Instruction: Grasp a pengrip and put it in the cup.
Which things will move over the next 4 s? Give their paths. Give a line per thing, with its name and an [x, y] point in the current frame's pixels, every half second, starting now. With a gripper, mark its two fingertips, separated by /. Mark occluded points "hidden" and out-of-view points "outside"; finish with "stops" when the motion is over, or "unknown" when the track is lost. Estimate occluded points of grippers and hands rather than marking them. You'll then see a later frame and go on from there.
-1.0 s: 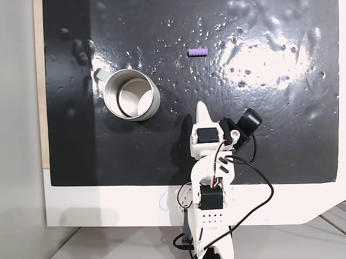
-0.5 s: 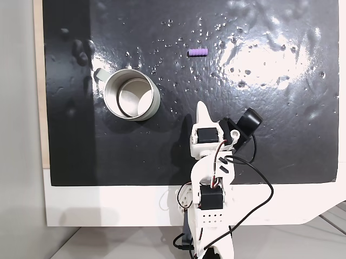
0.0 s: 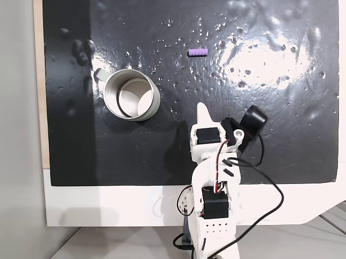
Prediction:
gripper: [203, 102]/[203, 102] [213, 80]/[214, 73] [211, 53]/[214, 38] [200, 50]/[203, 35] [199, 55]/[201, 42] [200, 62]/[201, 56] [205, 56]/[205, 56] [216, 51]/[216, 50] [145, 83]/[145, 82]

